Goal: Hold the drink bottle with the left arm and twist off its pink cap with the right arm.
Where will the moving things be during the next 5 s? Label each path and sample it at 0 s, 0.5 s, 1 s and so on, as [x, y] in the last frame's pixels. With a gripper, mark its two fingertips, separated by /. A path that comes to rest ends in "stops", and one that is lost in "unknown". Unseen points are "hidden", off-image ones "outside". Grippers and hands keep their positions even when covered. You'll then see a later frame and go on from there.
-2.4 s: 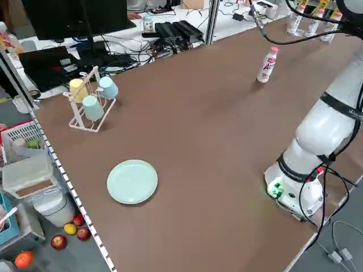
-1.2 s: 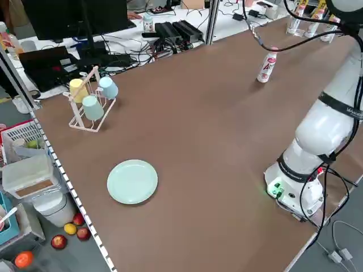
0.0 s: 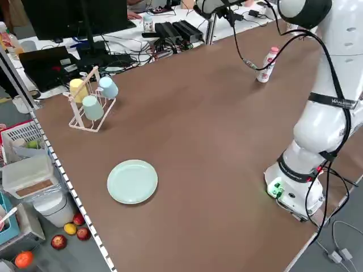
left gripper: [234, 24]/[240, 6] [234, 25]/[241, 8] [235, 27]/[243, 10] [242, 32]/[249, 15] [249, 37]/[255, 20] [255, 47]/[261, 29] [259, 56]/[265, 37] [262, 64]/[267, 45] [264, 69]/[270, 50] [265, 71]/[273, 52] [265, 71]/[273, 53]

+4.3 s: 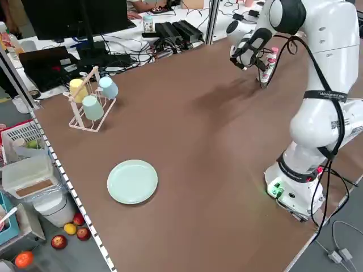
left gripper: [265, 70]/[273, 52] [265, 71]/[273, 53] [265, 72]/[273, 54] [266, 73]/[274, 55] [267, 75]/[275, 57] [269, 76]/[277, 59] [270, 77]/[278, 59] [271, 77]/[278, 60] [271, 76]/[277, 62] stops

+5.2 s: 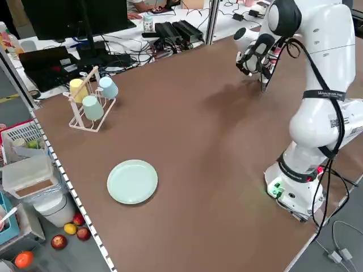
right gripper: [272, 49]/[283, 52] [272, 49]/[282, 52] [273, 50]/[281, 52] [273, 50]/[280, 51] [274, 51]/[280, 50] [275, 52]/[279, 48] [276, 52]/[276, 48] [278, 52]/[274, 49] [281, 51]/[272, 49] [277, 50]/[276, 50] [272, 49]/[282, 52]

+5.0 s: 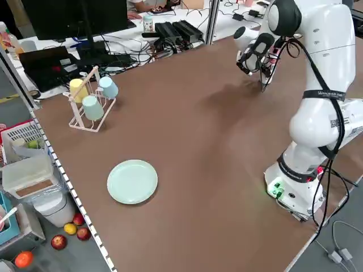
right gripper: [272, 49]/[282, 52] [274, 51]/[280, 50] [276, 53]/[278, 48] [280, 50]/[273, 48] [276, 50]/[277, 48] [273, 50]/[282, 49] [273, 49]/[282, 50] [273, 49]/[282, 51] [273, 50]/[281, 51] [275, 51]/[278, 50] [278, 52]/[275, 49]

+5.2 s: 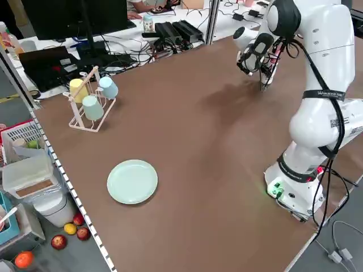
right gripper: [280, 52]/[274, 49] [277, 52]/[276, 49] [275, 51]/[279, 50] [274, 51]/[281, 50] [275, 51]/[280, 49] [275, 52]/[280, 48] [276, 52]/[280, 48] [276, 52]/[280, 48] [277, 52]/[281, 48] [279, 47]/[283, 43] [282, 40]/[286, 36]

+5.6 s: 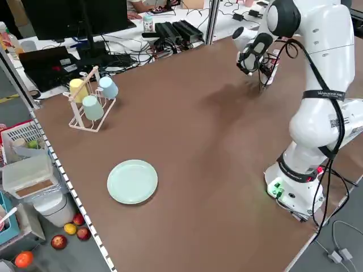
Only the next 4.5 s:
pink bottle cap: hidden hidden hidden [288, 55] [286, 59] [284, 63] stops
left gripper: [271, 76]/[275, 63] [271, 78]/[276, 62] [269, 79]/[275, 63] [268, 80]/[274, 63] [264, 81]/[271, 63] [260, 81]/[267, 62] [248, 80]/[258, 63] [232, 78]/[243, 64] [213, 76]/[224, 65] [202, 74]/[213, 65]
right gripper: [285, 33]/[290, 29] [289, 33]/[293, 29] [287, 44]/[292, 41] [285, 56]/[291, 52] [291, 44]/[299, 40] [297, 33]/[306, 28] outside outside outside outside

